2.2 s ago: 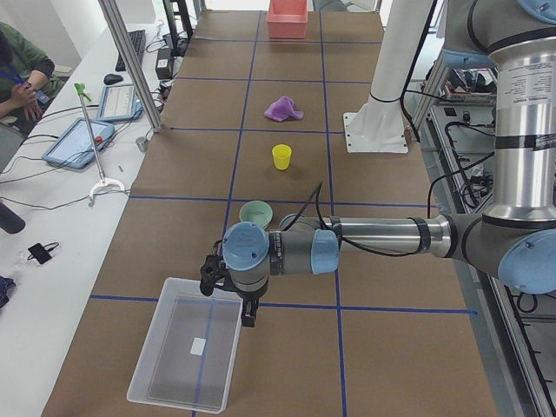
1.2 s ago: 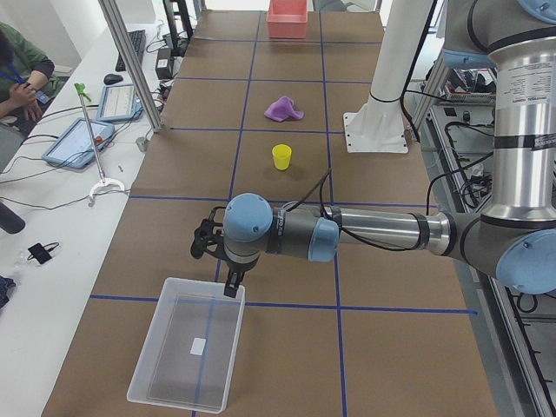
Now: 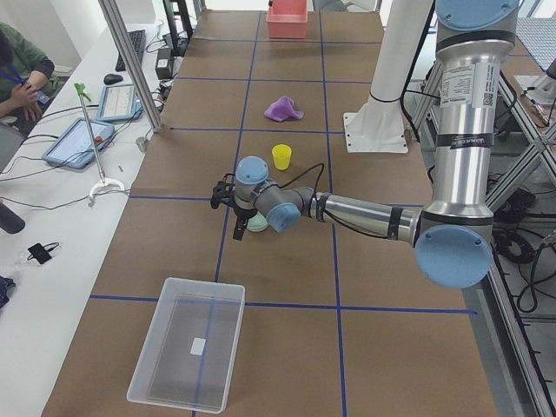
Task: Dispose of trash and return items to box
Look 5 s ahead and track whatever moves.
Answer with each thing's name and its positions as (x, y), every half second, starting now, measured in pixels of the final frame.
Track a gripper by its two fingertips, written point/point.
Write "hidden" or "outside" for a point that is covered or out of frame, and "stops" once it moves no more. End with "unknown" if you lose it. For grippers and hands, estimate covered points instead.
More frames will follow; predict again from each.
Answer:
light green bowl: (255, 215) (255, 215) (249, 221) (231, 240) (212, 259) (196, 290) (185, 321) (195, 320) (203, 321) stops
robot's left gripper: (238, 238)/(246, 216) (239, 234)/(246, 217) (245, 226)/(246, 223) (236, 227)/(236, 227) (208, 258)/(208, 257) (184, 314)/(185, 313) (176, 338)/(176, 337) (193, 336)/(193, 335) (198, 332)/(198, 331) (196, 333)/(200, 320) (191, 306)/(201, 277)

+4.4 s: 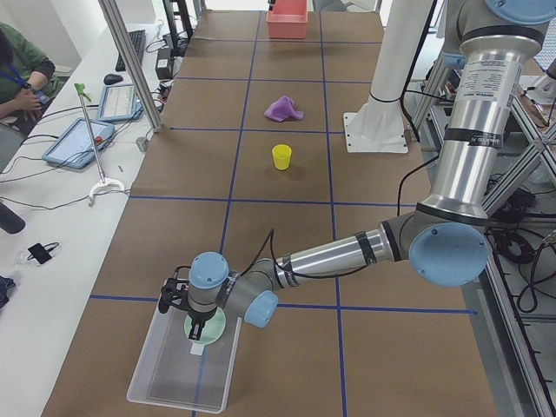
yellow cup: (281, 156) (281, 156) (281, 156) hidden hidden (281, 156) (280, 155) (276, 154) (268, 153) (233, 202) (197, 252)
robot's left gripper: (197, 333)/(200, 323) (191, 316)/(201, 288) (201, 240)/(210, 213) (227, 192)/(237, 168) (253, 175)/(258, 155) (274, 168)/(278, 150) (276, 166)/(278, 156) (277, 158)/(277, 157) (268, 158)/(268, 158) (232, 193)/(232, 192) (186, 265)/(187, 264)

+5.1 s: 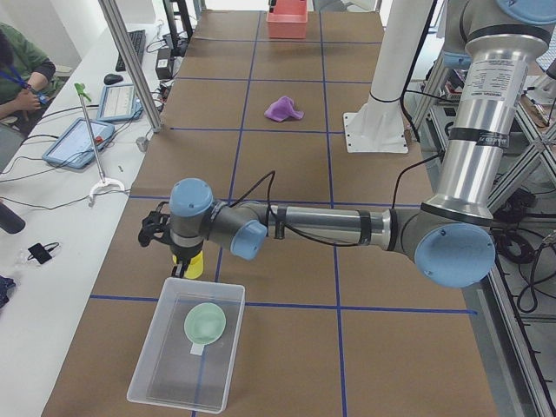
yellow cup: (189, 263) (192, 289) (196, 314) (196, 319) (197, 325) stops
robot's left gripper: (178, 282)/(178, 281) (178, 317)/(178, 317) (191, 321)/(191, 320) (192, 323)/(194, 318) (181, 312)/(191, 286) (190, 279)/(199, 250) (222, 277)/(230, 246) (229, 280)/(236, 249) stops
robot's right gripper: (270, 14)/(269, 8) (270, 14)/(269, 8) (270, 14)/(269, 7) (270, 14)/(269, 7) (270, 14)/(269, 7) (268, 14)/(268, 8) (266, 28)/(267, 22) (267, 59)/(271, 51) (285, 87)/(288, 76) (286, 101)/(289, 90) (286, 101)/(287, 96)

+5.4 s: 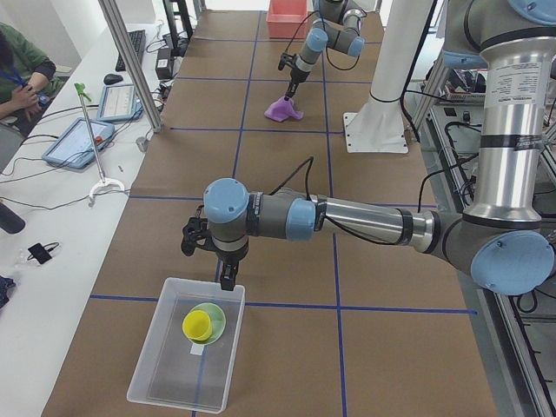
purple cloth: (283, 109) (281, 107) (278, 95) (274, 62) (271, 31) (275, 17) (277, 6) (279, 8) (280, 10) (282, 11) (286, 11)
robot's left gripper: (231, 284)/(237, 253) (231, 285)/(238, 254) (235, 291)/(241, 259) (246, 301)/(249, 269) stops
robot's right gripper: (285, 102)/(286, 97) (284, 99)/(284, 98) (276, 84)/(276, 84) (270, 50)/(270, 50) (271, 12)/(271, 12) outside outside (279, 2)/(279, 2) (280, 3)/(280, 3) outside (288, 0)/(288, 0)

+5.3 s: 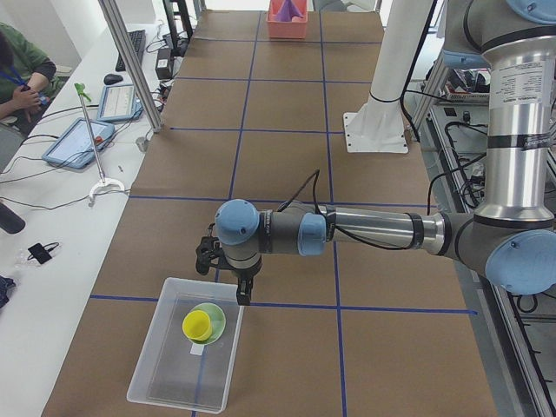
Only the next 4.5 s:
robot's right gripper: (288, 2)/(288, 2) (285, 9)/(285, 9) (281, 13)/(279, 8) (280, 8)/(278, 2) (286, 3)/outside stops

